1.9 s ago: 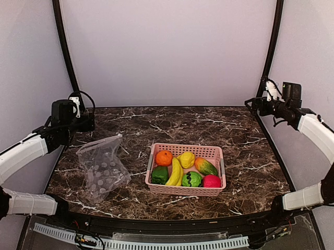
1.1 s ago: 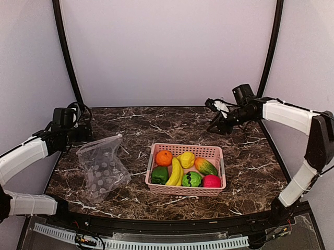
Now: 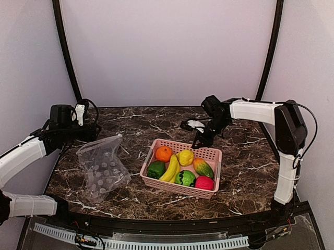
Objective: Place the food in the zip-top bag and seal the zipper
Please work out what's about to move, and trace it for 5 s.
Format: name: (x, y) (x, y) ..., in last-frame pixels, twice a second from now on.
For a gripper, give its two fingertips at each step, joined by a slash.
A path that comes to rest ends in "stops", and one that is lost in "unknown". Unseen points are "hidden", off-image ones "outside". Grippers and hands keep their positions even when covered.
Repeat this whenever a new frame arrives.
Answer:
pink plastic basket: (182, 169) (208, 145) (215, 143) (216, 147) (219, 152) stops
clear zip-top bag: (103, 167) (103, 167) (103, 167) (103, 167) (103, 167) (103, 167) (103, 167) (105, 162) (107, 131) (120, 121) (129, 119)
small green toy watermelon: (185, 179) (202, 151) (205, 145) (205, 150) (207, 155) stops
yellow toy bananas: (171, 170) (198, 140) (207, 135) (207, 140) (210, 145) stops
green toy bell pepper: (156, 170) (189, 134) (202, 127) (201, 131) (204, 135) stops
toy orange: (164, 154) (203, 128) (218, 126) (218, 130) (222, 134) stops
yellow toy lemon: (185, 157) (216, 139) (225, 139) (225, 144) (228, 149) stops
green-orange toy mango: (203, 168) (222, 153) (224, 152) (223, 158) (226, 163) stops
red toy apple: (204, 184) (211, 162) (208, 156) (208, 162) (210, 167) stops
robot's left gripper: (86, 126)/(100, 128) (85, 125)/(100, 128) (85, 126)/(100, 128) (87, 129)/(101, 131) (88, 132)/(102, 130) (81, 136)/(96, 132) (79, 167)/(92, 159) (85, 165)/(87, 163) (91, 117)/(91, 117) (110, 110)/(110, 110) (117, 108)/(117, 108)
robot's right gripper: (194, 147)/(195, 147) (226, 134)/(227, 134) (235, 137)/(237, 137) (236, 144)/(237, 144) (237, 144)/(243, 145) (229, 129)/(235, 129) (216, 135)/(218, 132) (208, 138)/(210, 134) (193, 117)/(194, 117) (170, 115)/(172, 116) (157, 112)/(159, 113)

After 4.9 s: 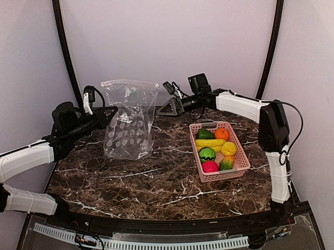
clear zip-top bag: (129, 119) (127, 119) (128, 120) (134, 124) (157, 125) (152, 139) (151, 145) (152, 145) (157, 147) (155, 149) (154, 149)
robot's left gripper: (117, 108)/(117, 108) (117, 107)/(117, 107) (117, 109)/(117, 109) (117, 112)/(119, 111) (98, 91)/(109, 90) (110, 93)/(119, 96) (114, 109)/(119, 114) (119, 117)/(123, 121) (124, 119)/(128, 123) (124, 116)/(127, 121) (127, 127)/(129, 131)
robot's right gripper: (158, 113)/(160, 115) (153, 114)/(154, 115) (152, 112)/(153, 114) (152, 110)/(152, 110) (168, 110)/(168, 110) (163, 126)/(162, 126) (163, 133)/(163, 132) (163, 133)/(163, 133) (162, 134)/(161, 134) (162, 137)/(161, 137) (160, 138)/(160, 138)

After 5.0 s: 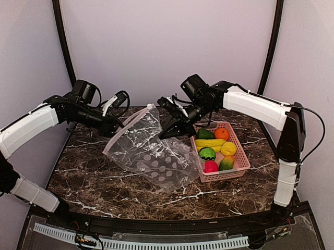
clear zip-top bag: (153, 149) (149, 149) (114, 116) (128, 134) (133, 134) (134, 133) (134, 133) (135, 133) (139, 131) (137, 128) (140, 133)
small green toy watermelon: (207, 155) (207, 155) (207, 155) (207, 155) (207, 155) (206, 155) (207, 152) (176, 121) (160, 120) (160, 123) (159, 119)
robot's left gripper: (127, 129)/(129, 132) (125, 128)/(126, 129) (101, 102)/(102, 102) (141, 136)/(141, 136) (145, 131)/(146, 131) (145, 129)/(145, 129) (145, 130)/(145, 130) (148, 126)/(148, 126) (151, 122)/(151, 122) (151, 114)/(151, 114) (153, 116)/(153, 116)
robot's right gripper: (160, 138)/(160, 138) (159, 137)/(158, 136) (184, 107)/(184, 103) (207, 133)/(208, 129) (209, 153)/(212, 148) (205, 157)/(211, 148) (206, 154)/(211, 146) (181, 115)/(182, 107) (163, 119)/(162, 115) (162, 122)/(166, 118) (156, 114)/(163, 110)

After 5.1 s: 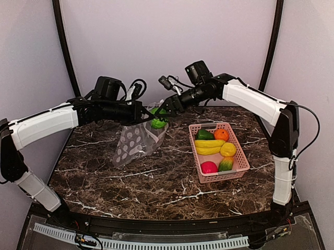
clear zip-top bag: (141, 135) (138, 134) (137, 133) (137, 133) (145, 124) (153, 120) (154, 118) (152, 121) (152, 125) stops
small green toy watermelon: (158, 118) (154, 127) (152, 132) (148, 134) (149, 131) (155, 139) (158, 140) (141, 137) stops
robot's left gripper: (152, 117)/(152, 117) (148, 119)/(148, 119) (148, 118)/(148, 118) (147, 119)/(147, 119) (134, 115)/(134, 115) (139, 102)/(139, 102) (134, 97)/(134, 97) (151, 114)/(151, 114) (155, 114)/(155, 114) (151, 115)/(152, 115) (151, 116)/(151, 116)
robot's right gripper: (156, 115)/(164, 110) (166, 112)/(175, 108) (164, 124)/(169, 123) (164, 128)/(164, 128) (169, 114)/(169, 114) (167, 107)/(167, 107) (173, 96)/(173, 96) (200, 100)/(203, 99) (217, 134)/(218, 128) (213, 144)/(213, 136) (211, 149)/(211, 144)

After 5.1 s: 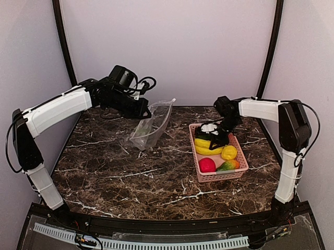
clear zip-top bag: (151, 126) (151, 124) (151, 123) (153, 123) (159, 127) (158, 132) (157, 129) (155, 127) (149, 126) (141, 127) (127, 134)
small green toy watermelon: (140, 136) (140, 136) (140, 136) (142, 135) (148, 136) (147, 139) (144, 136) (141, 136) (140, 141) (132, 146) (106, 150)
yellow toy bananas: (209, 147) (211, 131) (197, 102) (185, 111) (184, 125) (179, 132) (163, 136) (155, 139) (154, 140) (146, 142) (120, 143)
robot's left gripper: (150, 116)/(151, 116) (151, 114)/(152, 114) (155, 109)/(155, 109) (160, 109)/(160, 109) (166, 112)/(166, 112) (178, 131)/(178, 132) (166, 121)/(166, 121) (156, 112)/(157, 112) (145, 109)/(146, 109) (118, 95)/(119, 95) (128, 116)/(129, 116)
robot's right gripper: (211, 148)/(211, 143) (215, 133)/(215, 128) (204, 102)/(202, 99) (190, 110)/(188, 112) (186, 123)/(187, 125) (184, 124)/(189, 136) (191, 114)/(197, 119) (192, 122)/(196, 120) (205, 129)/(208, 118) (205, 137)/(207, 127) (204, 141)/(207, 130)

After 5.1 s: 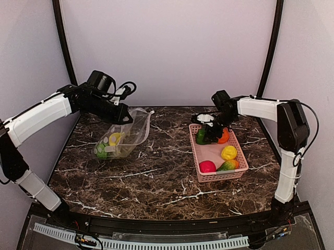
clear zip-top bag: (125, 135) (125, 135) (126, 136) (127, 137) (129, 137) (130, 137) (131, 138) (131, 138) (133, 139) (135, 139) (138, 139)
small green toy watermelon: (103, 151) (103, 151) (104, 151) (104, 151) (105, 151) (106, 152) (107, 152) (107, 152) (109, 153) (112, 153) (115, 153)
yellow toy bananas: (117, 143) (117, 143) (117, 143) (118, 144) (119, 144) (120, 145) (120, 145) (121, 145) (123, 146) (126, 146) (128, 146)
green toy bell pepper: (205, 137) (204, 137) (202, 138) (200, 138) (201, 138) (201, 139) (201, 139) (203, 132) (191, 124) (170, 125) (166, 131)
robot's left gripper: (132, 121)/(132, 121) (135, 119)/(135, 119) (137, 120)/(137, 120) (140, 123)/(140, 123) (143, 123)/(143, 123) (144, 124)/(144, 124) (145, 124)/(145, 124) (145, 125)/(145, 125) (149, 126)/(149, 126) (155, 126)/(155, 126) (155, 122)/(155, 122)
robot's right gripper: (204, 142)/(207, 130) (203, 141)/(206, 129) (202, 139)/(205, 131) (205, 141)/(207, 135) (200, 139)/(205, 130) (199, 140)/(204, 133) (198, 140)/(202, 134) (204, 136)/(208, 130) (194, 119)/(197, 112) (170, 129)/(171, 122) (163, 129)/(167, 126)

